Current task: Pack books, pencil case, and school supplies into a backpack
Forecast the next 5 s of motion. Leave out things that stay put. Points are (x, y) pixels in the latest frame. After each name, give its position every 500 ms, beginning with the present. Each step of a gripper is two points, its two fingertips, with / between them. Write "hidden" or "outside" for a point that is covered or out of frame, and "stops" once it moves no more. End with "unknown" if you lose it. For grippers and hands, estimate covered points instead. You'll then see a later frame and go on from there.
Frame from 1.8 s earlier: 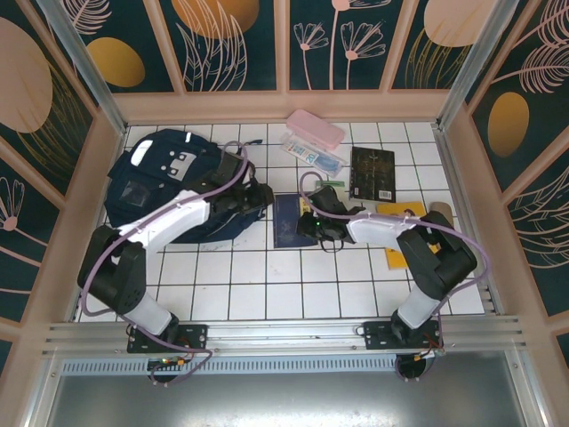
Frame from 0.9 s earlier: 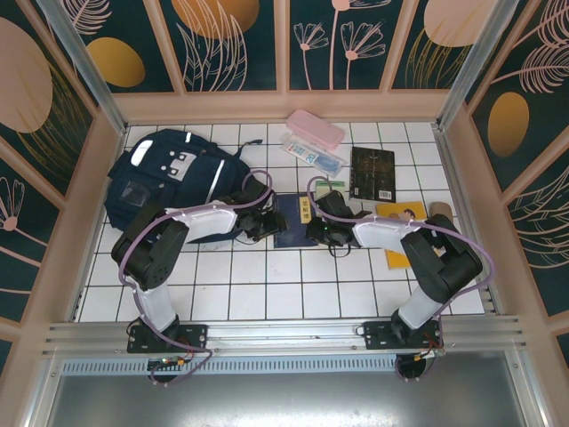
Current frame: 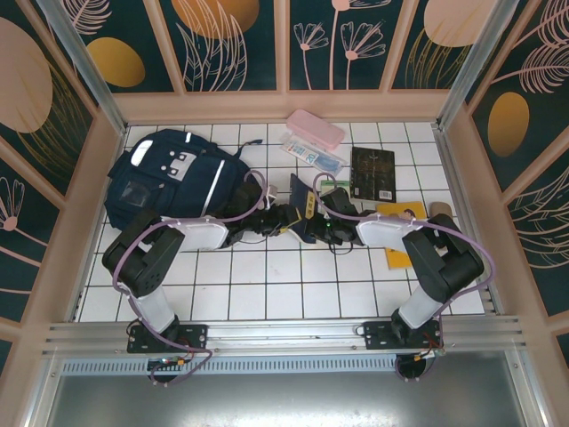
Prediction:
navy backpack: (182, 187) (182, 187) (182, 187) (182, 187) (182, 187) (182, 187) (184, 187) (194, 182) (205, 179) (210, 179) (210, 179)
dark blue book with yellow label: (301, 210) (300, 210) (309, 185) (309, 191) (309, 197) (307, 203) (296, 204) (272, 195) (230, 187) hidden (201, 190)
robot's left gripper: (297, 225)/(303, 220) (296, 225)/(297, 224) (300, 204)/(301, 203) (303, 201)/(305, 200) (272, 191)/(280, 187) (225, 198)/(240, 199) (226, 198)/(227, 198) (214, 158)/(215, 158) (215, 152)/(216, 152) stops
robot's right gripper: (322, 225)/(330, 227) (324, 220)/(336, 224) (329, 186)/(342, 200) (335, 176)/(335, 177) (335, 188)/(336, 189) (329, 194)/(330, 195) (318, 195)/(319, 196) (291, 184)/(292, 185) (249, 171)/(250, 172) (215, 167)/(218, 169) (216, 172)/(229, 178)

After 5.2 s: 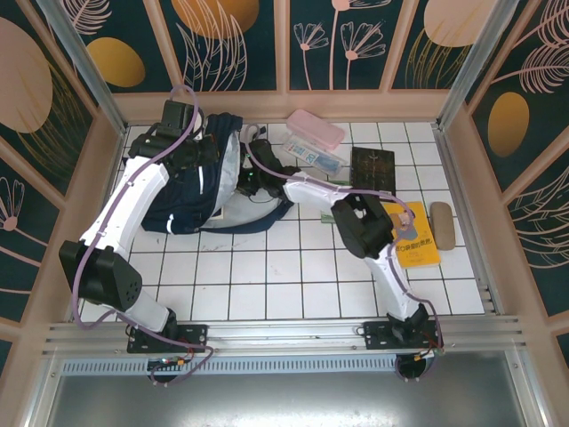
navy backpack: (210, 179) (203, 183) (199, 184) stops
yellow illustrated book: (408, 235) (408, 235) (408, 235) (408, 235) (393, 238) (356, 245) (330, 246) (325, 246) (325, 246) stops
small green notebook: (336, 201) (336, 201) (336, 201) (336, 201) (334, 200) (329, 199) (324, 196) (324, 196) (322, 195) (319, 195) (317, 194)
robot's left gripper: (215, 152)/(216, 151) (213, 160)/(214, 159) (223, 177)/(227, 177) (227, 181)/(242, 177) (246, 187)/(261, 183) (254, 202)/(269, 198) (269, 224)/(283, 221) (297, 233)/(311, 232) (302, 243)/(313, 243) stops
robot's right gripper: (227, 169)/(241, 174) (272, 169)/(290, 175) (332, 170)/(349, 176) (398, 197)/(411, 204) (408, 236)/(420, 244) (353, 232)/(364, 239) (317, 229)/(331, 234) (355, 245)/(371, 254) (356, 246)/(367, 254) (354, 246)/(364, 252) (354, 246)/(362, 251)

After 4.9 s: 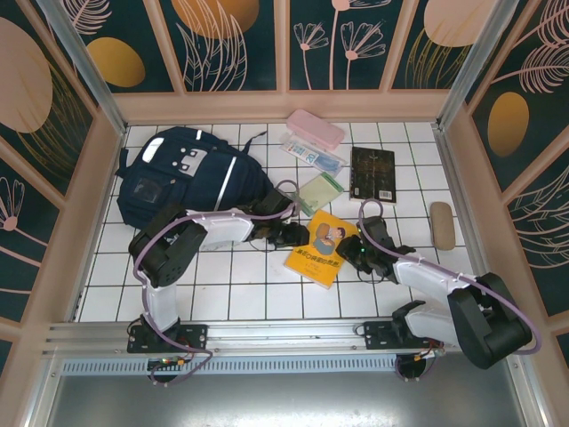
yellow illustrated book: (321, 249) (325, 247) (323, 232) (325, 212) (325, 201) (323, 198) (317, 199) (312, 200) (309, 202) (303, 203) (274, 191)
robot's left gripper: (302, 246)/(311, 245) (319, 252)/(325, 249) (318, 237)/(321, 236) (321, 213)/(323, 211) (318, 208)/(320, 207) (261, 185)/(277, 182) (236, 197)/(251, 199) (237, 194)/(250, 197) (237, 191)/(249, 193) (240, 190)/(241, 190) (233, 155)/(233, 155)
robot's right gripper: (354, 246)/(362, 251) (352, 242)/(360, 247) (351, 222)/(369, 236) (340, 199)/(350, 211) (341, 193)/(343, 195) (342, 194)/(343, 196) (334, 191)/(336, 193) (327, 194)/(329, 196) (324, 195)/(326, 197) (319, 194)/(321, 196) (292, 180)/(294, 182)

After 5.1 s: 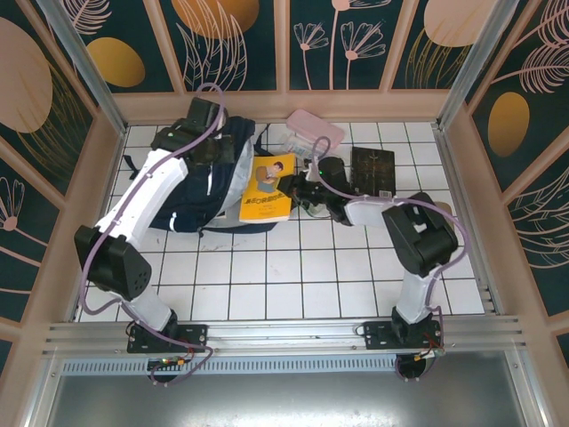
navy backpack: (205, 180) (214, 180) (215, 182) (213, 183) (212, 185) (210, 185) (203, 187) (196, 188) stops
yellow illustrated book: (268, 189) (227, 188) (213, 190) hidden hidden hidden hidden hidden hidden hidden hidden
black book with barcode: (373, 174) (373, 174) (373, 174) (373, 174) (373, 174) (373, 174) (373, 174) (373, 174) (370, 179) (358, 207) (351, 224)
robot's left gripper: (229, 152)/(229, 151) (226, 152)/(227, 152) (224, 154)/(225, 154) (226, 161)/(226, 161) (227, 162)/(228, 162) (225, 160)/(226, 160) (222, 173)/(222, 172) (218, 181)/(230, 180) (225, 182)/(241, 177) (243, 187)/(258, 182) (292, 217)/(305, 215)
robot's right gripper: (284, 178)/(286, 180) (233, 170)/(235, 172) (228, 173)/(243, 180) (252, 176)/(267, 181) (235, 201)/(242, 203) (220, 193)/(228, 196) (264, 186)/(275, 189) (362, 179)/(362, 179) (387, 186)/(387, 186) (370, 215)/(370, 215) (364, 229)/(374, 234)

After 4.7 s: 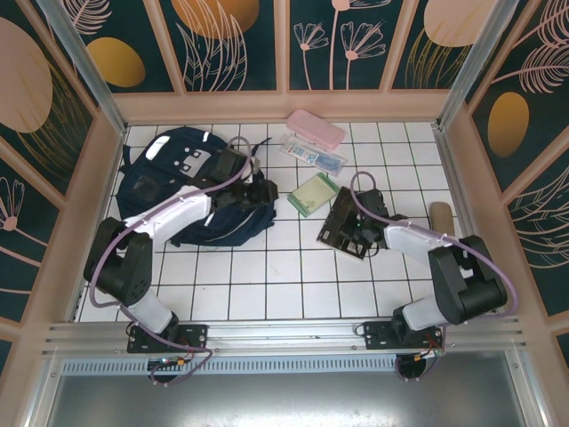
navy backpack: (194, 188) (194, 188) (194, 188) (194, 188) (194, 188) (194, 188) (194, 188) (194, 188) (198, 182) (205, 176) (207, 173)
black book with barcode: (351, 223) (351, 225) (351, 227) (344, 222) (349, 218) (352, 208) (335, 193) (315, 188) (295, 186) (254, 179) (219, 178)
robot's left gripper: (264, 199)/(279, 195) (308, 220)/(319, 218) (323, 228)/(332, 228) (323, 224)/(328, 224) (327, 227)/(332, 227) (318, 214)/(329, 215) (248, 195)/(260, 196) (237, 206)/(239, 207) (235, 176)/(235, 176) (217, 148)/(218, 148) (217, 144)/(218, 144)
robot's right gripper: (361, 229)/(361, 229) (380, 226)/(391, 233) (381, 240)/(393, 248) (372, 233)/(378, 239) (368, 225)/(371, 228) (372, 218)/(375, 220) (356, 192)/(359, 194) (336, 193)/(338, 194) (315, 187)/(318, 189) (275, 173)/(277, 175) (228, 167)/(230, 169)

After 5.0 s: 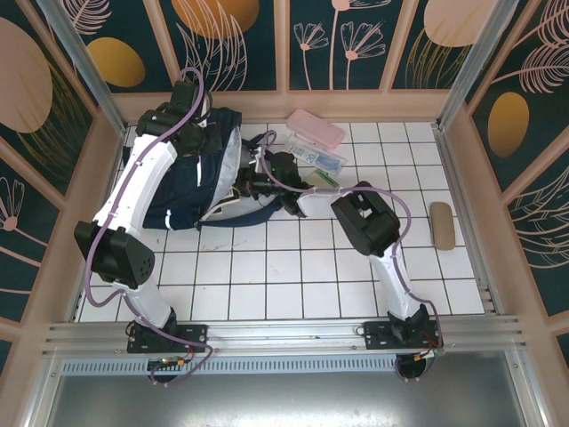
navy backpack: (207, 173) (208, 173) (209, 173) (209, 175) (208, 178) (206, 182) (204, 185) (201, 184) stops
black book with barcode: (219, 178) (209, 179) (204, 180) (203, 180) (202, 181) hidden hidden hidden hidden hidden hidden
small green notebook: (314, 191) (314, 191) (315, 191) (315, 191) (315, 191) (315, 192) (314, 195) (306, 214) (304, 222) (306, 222) (310, 219)
robot's left gripper: (217, 144)/(217, 144) (220, 145)/(220, 145) (219, 144)/(220, 144) (219, 145)/(220, 145) (219, 159)/(219, 159) (221, 166)/(222, 166) (217, 172)/(227, 168) (261, 211)/(276, 207) (279, 228)/(292, 226) (282, 228)/(288, 227) (286, 226)/(288, 226)
robot's right gripper: (228, 167)/(230, 169) (228, 161)/(230, 163) (205, 177)/(214, 180) (225, 169)/(240, 173) (275, 172)/(289, 175) (323, 171)/(335, 174) (331, 183)/(339, 184) (320, 211)/(329, 214) (333, 203)/(343, 206) (340, 216)/(350, 218) (333, 216)/(342, 220)

